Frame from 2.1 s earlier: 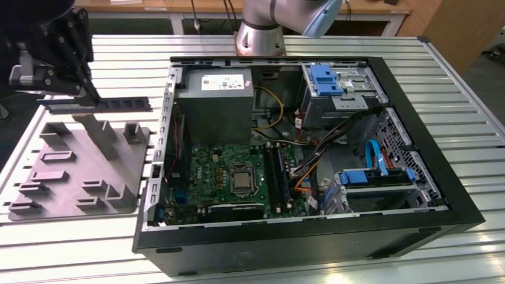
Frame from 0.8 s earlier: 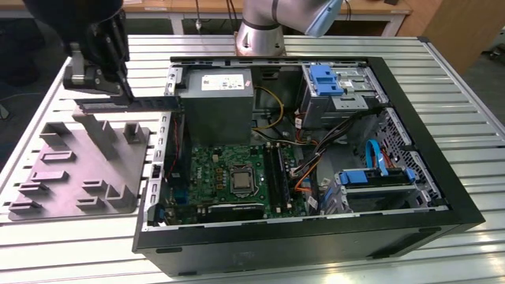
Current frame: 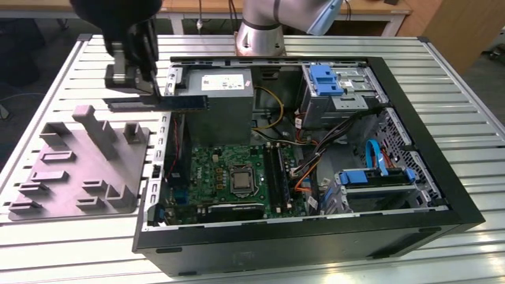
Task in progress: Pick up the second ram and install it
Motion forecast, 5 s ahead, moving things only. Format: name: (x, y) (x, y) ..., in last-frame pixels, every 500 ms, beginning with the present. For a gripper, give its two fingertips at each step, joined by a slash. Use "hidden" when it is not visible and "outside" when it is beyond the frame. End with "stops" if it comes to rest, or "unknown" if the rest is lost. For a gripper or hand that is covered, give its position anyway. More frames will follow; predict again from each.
blue RAM stick: (156, 103) (174, 103) (192, 103) (209, 102) (226, 102) (241, 102) (247, 103) (252, 104) (258, 105) (258, 108) (258, 111)
gripper: (158, 103)/(158, 104) (176, 102)/(176, 103) (193, 102)/(193, 103) (210, 101)/(210, 102) (227, 101)/(227, 102) (243, 100)/(243, 101) (257, 100)/(257, 101) (257, 100)/(257, 101) (257, 103)/(257, 104) (256, 108)/(256, 109) (256, 111)/(256, 112)

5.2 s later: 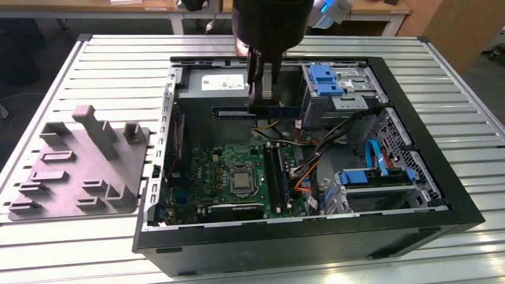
blue RAM stick: (257, 113) (257, 116) (256, 120) (256, 124) (256, 128) (256, 131) stops
gripper: (255, 113)/(255, 114) (255, 116)/(255, 117) (255, 120)/(255, 121) (254, 124)/(254, 125) (254, 127)/(254, 128) stops

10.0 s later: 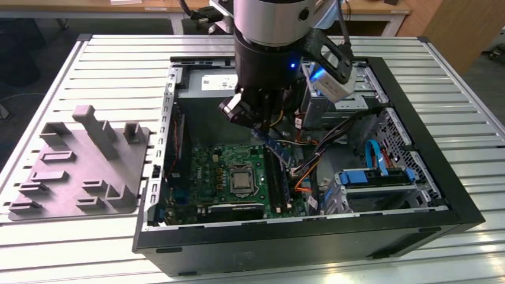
blue RAM stick: (263, 136) (263, 136) (263, 137) (264, 137) (264, 138) (265, 139) (265, 140) (265, 140) (266, 140) (268, 142) (270, 144)
gripper: (262, 132)/(261, 132) (263, 132)/(262, 133) (263, 133)/(262, 133) (264, 133)/(263, 133) (265, 134)/(264, 134) (265, 134)/(264, 135) (266, 135)/(265, 135) (266, 135)/(265, 135) (267, 135)/(266, 135) (270, 136)/(269, 136) (270, 139)/(269, 139)

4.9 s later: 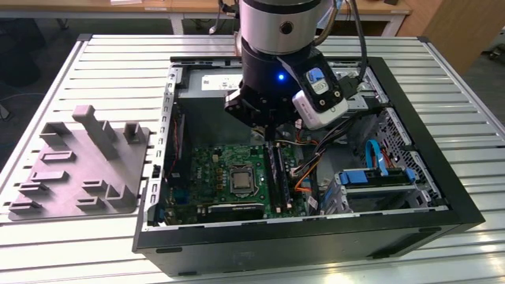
blue RAM stick: (270, 144) (271, 146) (273, 147) (273, 147) (273, 148) (272, 152) (271, 155) (271, 157) (271, 160) (271, 162) (271, 164)
gripper: (270, 138)/(269, 138) (272, 140)/(271, 140) (273, 140)/(272, 141) (273, 142)/(272, 142) (273, 143)/(272, 143) (273, 146)/(272, 146) (272, 149)/(271, 149) (272, 151)/(271, 151) (271, 153)/(270, 153) (271, 156)/(270, 156) (271, 159)/(270, 159)

